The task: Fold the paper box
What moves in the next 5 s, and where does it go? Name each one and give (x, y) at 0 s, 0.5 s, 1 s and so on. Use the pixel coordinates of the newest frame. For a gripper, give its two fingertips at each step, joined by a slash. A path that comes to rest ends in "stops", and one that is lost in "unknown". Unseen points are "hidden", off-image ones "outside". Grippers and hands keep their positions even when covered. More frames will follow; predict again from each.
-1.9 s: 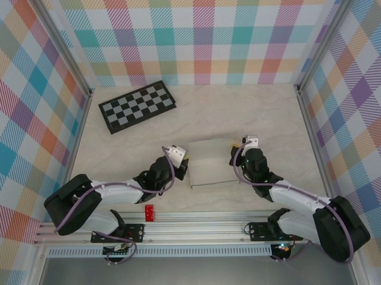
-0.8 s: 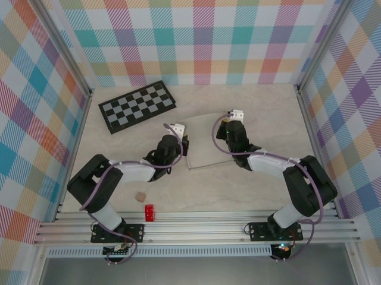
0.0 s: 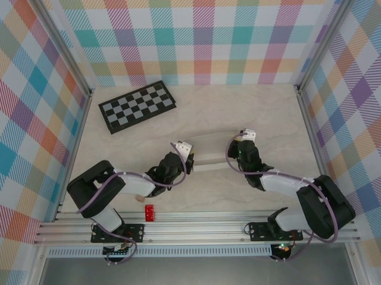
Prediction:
white paper box: (213, 151) (221, 168) (223, 167) (223, 166) (223, 166) (224, 166) (224, 166) (224, 166) (218, 167) (210, 169) (203, 169)
robot's left gripper: (192, 152)/(192, 152) (197, 168)/(197, 168) (190, 178)/(190, 178) (184, 170)/(185, 171) (196, 138)/(205, 153) (220, 143)/(223, 154) (221, 134)/(225, 149) (223, 144)/(226, 151) (221, 148)/(221, 148) (210, 149)/(210, 149) (203, 150)/(203, 150)
robot's right gripper: (233, 140)/(233, 140) (242, 157)/(243, 158) (247, 171)/(253, 172) (253, 159)/(262, 160) (244, 138)/(255, 135) (255, 145)/(265, 144) (250, 147)/(260, 146) (249, 147)/(259, 146) (247, 147)/(256, 146) (237, 156)/(243, 154) (228, 151)/(232, 149)

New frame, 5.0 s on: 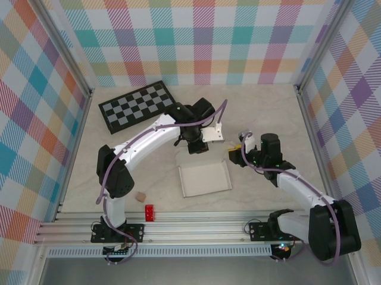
white paper box: (203, 169) (206, 166) (211, 169) (213, 169) (214, 169) (208, 165) (203, 160) (202, 155) (201, 152) stops
robot's left gripper: (202, 150)/(202, 150) (204, 147)/(204, 147) (208, 155)/(208, 155) (206, 161)/(206, 161) (207, 168)/(208, 168) (203, 162)/(203, 162) (203, 152)/(203, 153) (200, 145)/(200, 145) (196, 140)/(196, 140) (196, 139)/(196, 139) (197, 136)/(197, 137)
robot's right gripper: (228, 151)/(232, 149) (227, 146)/(227, 146) (227, 147)/(227, 147) (226, 153)/(229, 152) (239, 162)/(247, 161) (234, 171)/(239, 170) (219, 173)/(225, 171) (199, 178)/(206, 173) (188, 168)/(195, 163) (197, 165)/(204, 159) (192, 167)/(200, 161)

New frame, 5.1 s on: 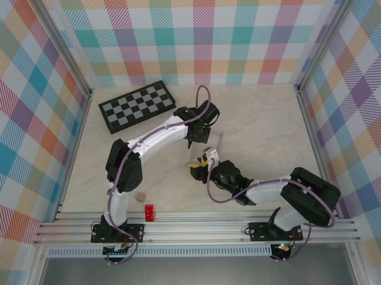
white paper box: (201, 148) (203, 148) (204, 147) (206, 147) (207, 150) (208, 151) stops
robot's left gripper: (197, 136)/(197, 136) (196, 135)/(197, 135) (196, 135)/(197, 135) (197, 135)/(197, 136) (198, 134)/(198, 134) (201, 136)/(201, 136) (205, 140)/(205, 140) (203, 143)/(203, 143) stops
robot's right gripper: (190, 165)/(198, 159) (187, 161)/(192, 157) (193, 159)/(194, 158) (193, 158)/(193, 158) (194, 155)/(194, 155) (196, 155)/(196, 155) (201, 160)/(201, 160) (225, 145)/(230, 141) (244, 110)/(248, 109) (228, 114)/(228, 111) (219, 126)/(220, 123)

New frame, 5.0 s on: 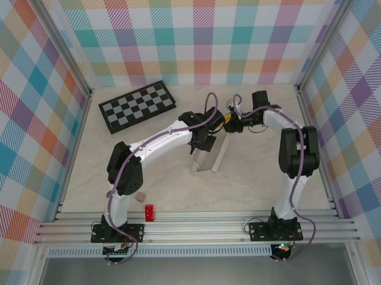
white paper box: (210, 152) (211, 153) (211, 154) (211, 154) (211, 155) (212, 158) (211, 159) (206, 160) (195, 145) (194, 141) (193, 142)
robot's left gripper: (203, 145)/(203, 145) (203, 145)/(203, 145) (203, 146)/(203, 146) (203, 146)/(203, 146) (204, 147)/(204, 147) (203, 147)/(203, 147) (202, 147)/(202, 148) (200, 144)/(200, 144) (174, 128)/(183, 131) (165, 132)/(171, 134) (168, 114)/(173, 115)
robot's right gripper: (219, 127)/(220, 123) (219, 128)/(220, 124) (216, 129)/(217, 124) (215, 128)/(216, 123) (215, 128)/(215, 124) (215, 129)/(215, 128) (212, 129)/(212, 129) (213, 128)/(213, 128) (221, 130)/(221, 130) stops

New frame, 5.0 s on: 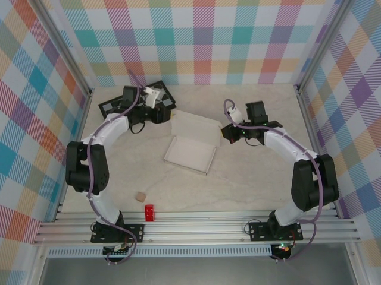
white paper box: (193, 142) (193, 142) (193, 142) (194, 140) (197, 145) (200, 151) (200, 153) (199, 152) (200, 156) (202, 160) (205, 159)
robot's left gripper: (168, 114)/(173, 115) (170, 119)/(173, 120) (170, 116)/(174, 117) (176, 119)/(176, 119) (178, 120)/(178, 120) (176, 138)/(176, 138) (172, 145)/(172, 145) (175, 140)/(175, 140) (174, 148)/(174, 148) (181, 157)/(181, 157) (184, 169)/(184, 169)
robot's right gripper: (221, 132)/(221, 132) (220, 133)/(220, 133) (220, 133)/(220, 133) (220, 132)/(220, 132) (220, 124)/(220, 124) (218, 133)/(218, 133) (217, 144)/(217, 144) (217, 145)/(217, 145) (215, 144)/(215, 144) (223, 155)/(223, 155) (227, 168)/(227, 168)

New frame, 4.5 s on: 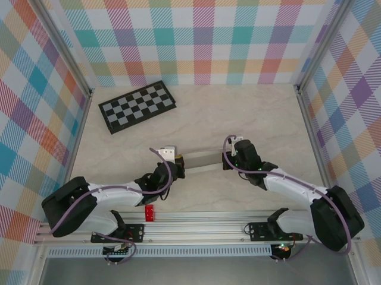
white paper box: (202, 160) (205, 159) (207, 158) (199, 154) (173, 148) (173, 148) (173, 148) (184, 145) (201, 141) (210, 140) (210, 140)
robot's left gripper: (181, 157)/(181, 157) (184, 169)/(184, 169) (185, 172)/(185, 172) (183, 171)/(183, 171) (179, 170)/(179, 170) (147, 151)/(153, 152) (133, 166)/(146, 163) (151, 142)/(151, 142) (166, 111)/(171, 115) (172, 134)/(182, 135) (183, 132)/(188, 132)
robot's right gripper: (223, 155)/(223, 155) (227, 169)/(227, 169) (227, 174)/(228, 174) (236, 176)/(240, 176) (242, 163)/(248, 163) (220, 148)/(225, 145) (188, 123)/(190, 117) (192, 133)/(194, 128) (206, 135)/(210, 129) (229, 122)/(235, 120) (237, 121)/(240, 120)

